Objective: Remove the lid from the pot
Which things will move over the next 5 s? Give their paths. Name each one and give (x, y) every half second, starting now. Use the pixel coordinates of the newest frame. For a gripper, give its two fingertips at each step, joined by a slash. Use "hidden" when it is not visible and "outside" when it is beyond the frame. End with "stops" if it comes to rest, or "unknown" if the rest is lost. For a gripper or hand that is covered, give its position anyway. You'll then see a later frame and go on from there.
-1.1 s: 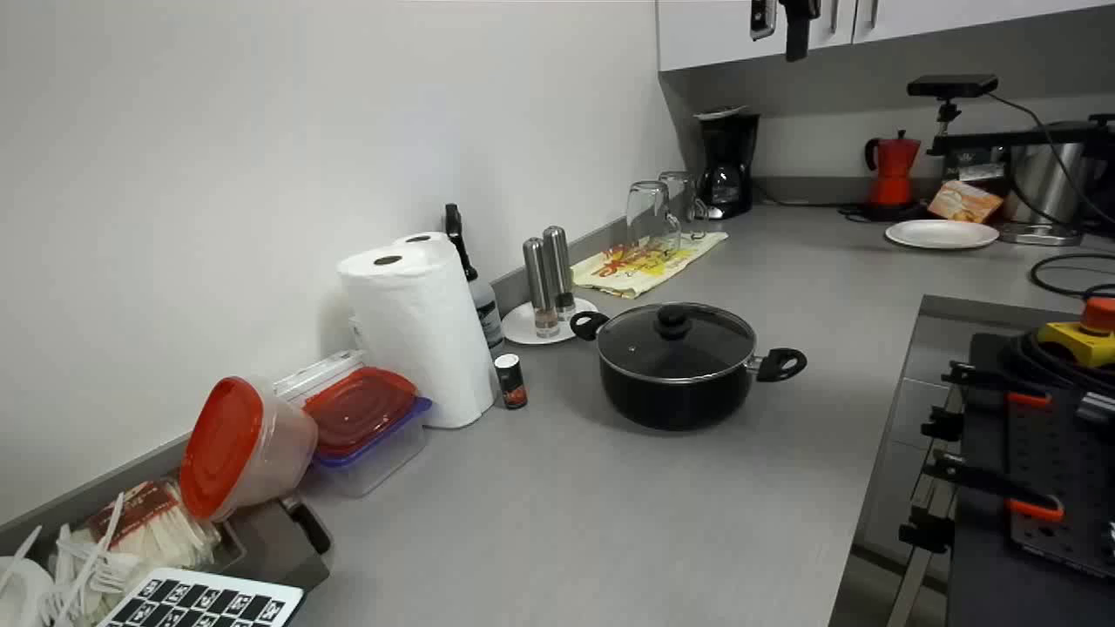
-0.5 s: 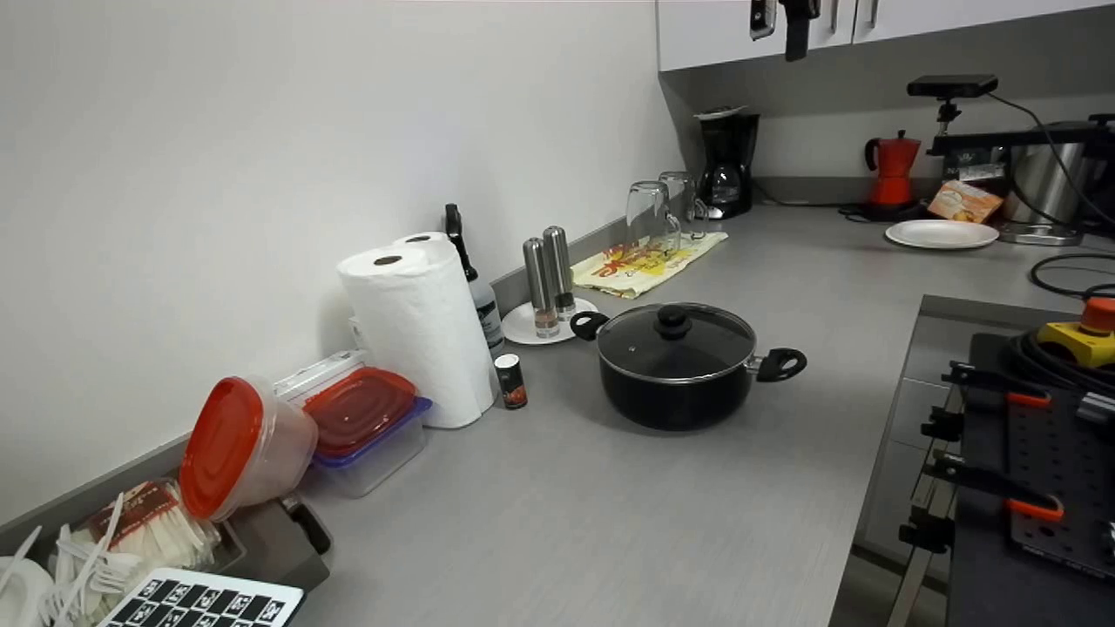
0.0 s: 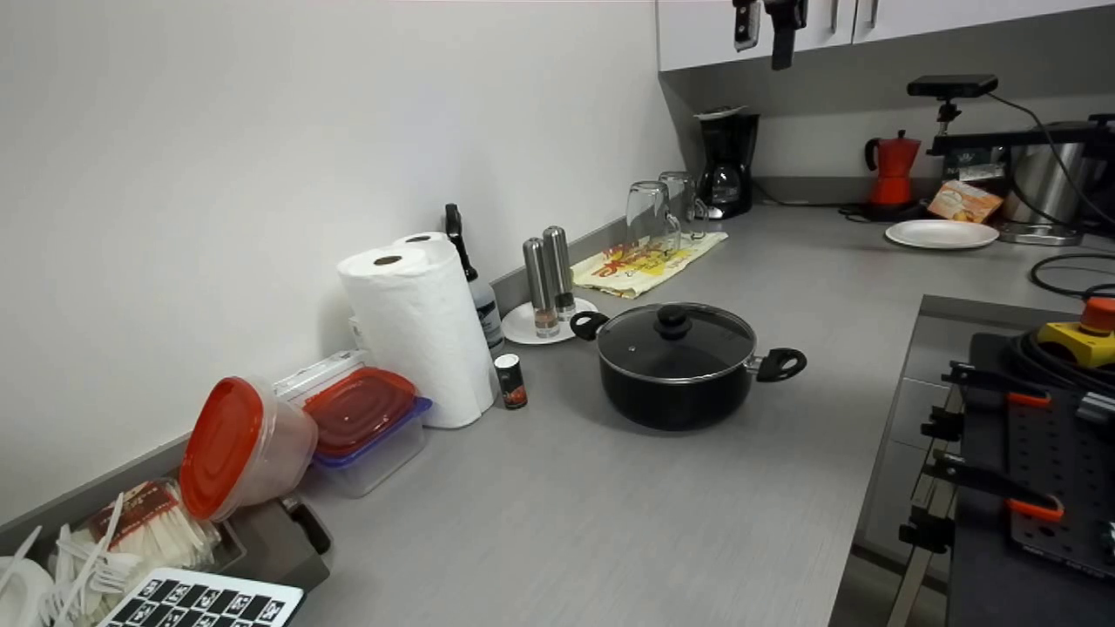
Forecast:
gripper: (780, 71)/(745, 54) (704, 131)/(663, 127) (711, 197)/(673, 207) (714, 244)/(676, 260) (686, 261)/(648, 277) (679, 274)/(641, 291) (684, 286)/(646, 305) (689, 292)/(651, 312) (691, 305)/(655, 326) (685, 316)/(666, 327) (678, 304)/(658, 316)

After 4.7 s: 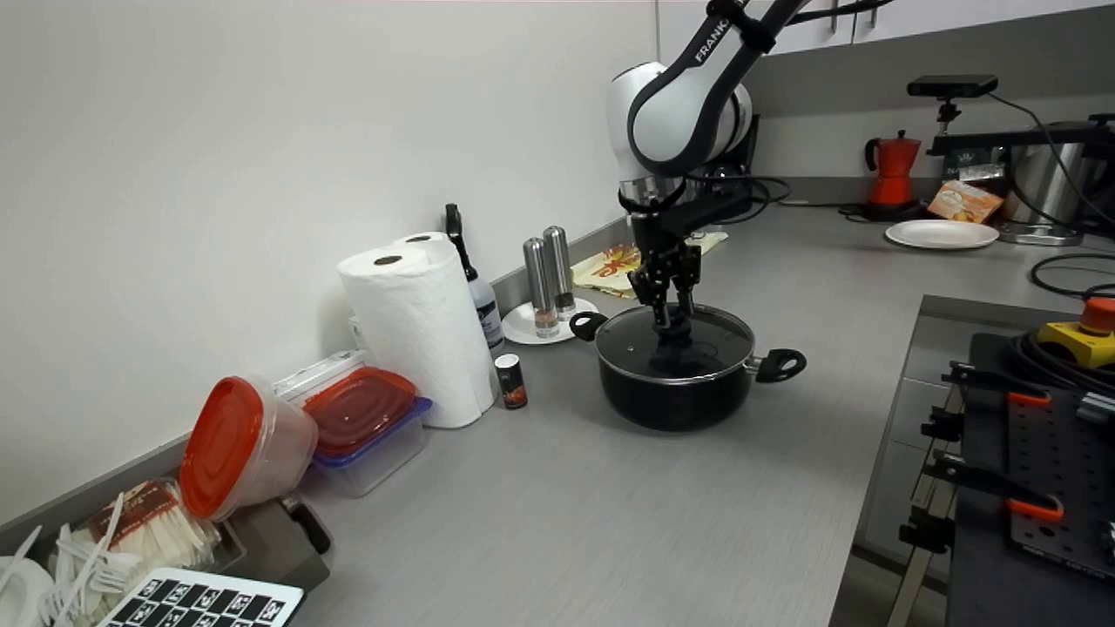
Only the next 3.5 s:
glass pot lid with black knob: (674, 341) (644, 330) (613, 318) (606, 362) (614, 443) (621, 524) (603, 557) (595, 574)
gripper: (685, 315)/(665, 327) (664, 284)/(644, 294) (630, 267)/(610, 277) (598, 307)/(579, 323) (607, 389)/(591, 416) (627, 471)/(612, 506) (612, 508)/(592, 544) (603, 530)/(581, 568)

